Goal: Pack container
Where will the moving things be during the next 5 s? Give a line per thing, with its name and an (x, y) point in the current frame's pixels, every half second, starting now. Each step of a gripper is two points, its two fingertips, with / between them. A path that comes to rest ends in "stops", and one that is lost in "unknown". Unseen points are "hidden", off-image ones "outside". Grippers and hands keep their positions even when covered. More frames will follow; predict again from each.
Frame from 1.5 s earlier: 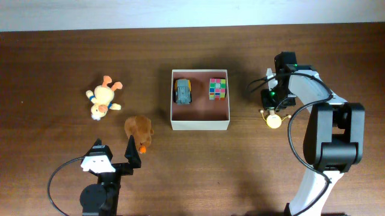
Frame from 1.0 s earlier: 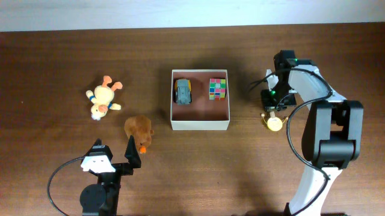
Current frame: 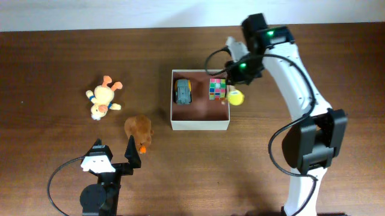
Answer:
yellow rattle drum: (235, 95) (221, 99) (207, 103) (196, 107) stops
robot's left gripper: (101, 139)/(131, 137) (101, 139)/(131, 137) (101, 139)/(131, 137) (101, 139)/(131, 137) (101, 139)/(131, 137) (101, 139)/(131, 137) (101, 139)/(131, 137) (109, 140)/(138, 140) (125, 114)/(152, 113) (133, 131)/(157, 126) (118, 131)/(145, 124)
robot's right gripper: (224, 82)/(226, 81) (193, 75)/(195, 74) (193, 86)/(194, 85) (186, 89)/(205, 83) (202, 73)/(229, 66) (300, 59)/(333, 68) (336, 64)/(368, 80) stops

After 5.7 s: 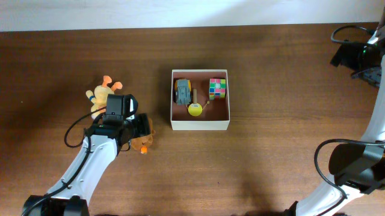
brown plush toy: (141, 133) (141, 134) (140, 113) (191, 105) (210, 107) stops
robot's left gripper: (129, 128)/(148, 124) (138, 127)/(139, 127) (136, 105)/(139, 105) (188, 96)/(191, 98) (210, 97)/(212, 100) (210, 100)/(212, 103) (212, 98)/(219, 108) (211, 86)/(228, 110) (125, 70)/(156, 71) (88, 87)/(116, 76) (94, 91)/(121, 85)

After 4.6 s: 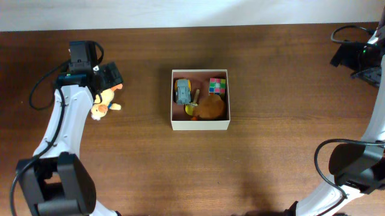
yellow plush duck: (103, 98) (105, 99) (107, 99) (107, 98) (115, 88) (152, 88) (190, 88) (197, 99) (187, 109) stops
robot's left gripper: (88, 86)/(115, 76) (95, 93)/(122, 88) (111, 98)/(111, 98) (111, 102)/(111, 102) (111, 83)/(111, 83) (163, 83)/(163, 83) (185, 86)/(185, 86) (198, 98)/(198, 98) (187, 96)/(203, 108) (189, 98)/(198, 104) (187, 99)/(187, 99)

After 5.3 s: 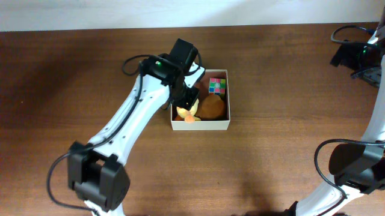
robot's left gripper: (187, 101)/(187, 101) (192, 106)/(192, 106) (202, 108)/(202, 108) (208, 93)/(208, 93) (202, 93)/(202, 93) (187, 96)/(187, 96) (188, 100)/(188, 100) (195, 106)/(195, 106) (196, 106)/(196, 106) (196, 104)/(196, 104) (194, 85)/(203, 90)

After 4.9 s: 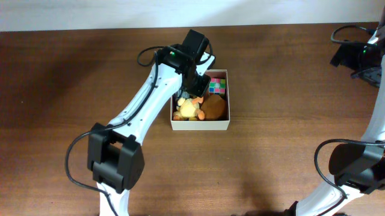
robot's left gripper: (197, 88)/(201, 89) (189, 73)/(214, 84) (156, 79)/(185, 90) (71, 91)/(110, 89) (69, 96)/(110, 95) (93, 127)/(128, 129) (102, 130)/(136, 135) (108, 135)/(139, 139) stops
robot's right gripper: (335, 64)/(367, 79) (335, 64)/(367, 79) (335, 64)/(367, 79) (335, 64)/(367, 79) (335, 64)/(367, 79) (335, 64)/(367, 79) (335, 64)/(367, 79) (335, 64)/(367, 79) (335, 64)/(367, 79) (335, 64)/(367, 79) (279, 57)/(314, 62)

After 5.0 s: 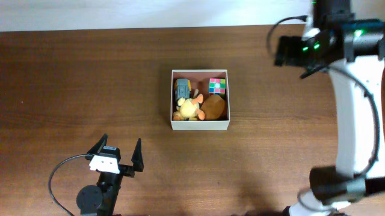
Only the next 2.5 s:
robot's right gripper: (275, 58)/(311, 61) (274, 61)/(316, 59) (277, 103)/(312, 98) (274, 125)/(308, 118) (265, 131)/(296, 126) (263, 134)/(293, 130)

